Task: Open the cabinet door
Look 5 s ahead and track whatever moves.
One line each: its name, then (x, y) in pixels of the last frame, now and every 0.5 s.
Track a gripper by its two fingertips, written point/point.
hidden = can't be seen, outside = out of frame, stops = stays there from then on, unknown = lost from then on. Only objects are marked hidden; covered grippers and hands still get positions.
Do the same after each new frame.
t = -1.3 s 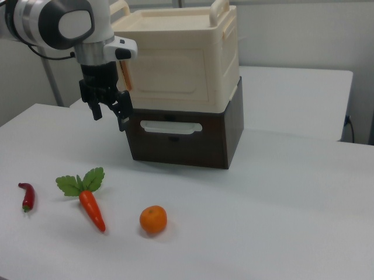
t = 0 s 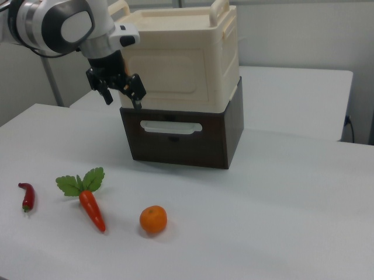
cream cabinet door with copper handle: (164, 75) (164, 75) (164, 75) (164, 75) (164, 75) (164, 75) (163, 77) (162, 79) (162, 83) (163, 88) (165, 92)
gripper: (138, 110)/(112, 104) (135, 93)/(109, 89) (129, 80)/(108, 79) (129, 77)/(117, 77) (128, 77)/(124, 77) (128, 77)/(124, 77) (126, 79)/(123, 79) (122, 86)/(118, 86) (138, 100)/(116, 98) (134, 115)/(101, 108) (128, 122)/(100, 115)

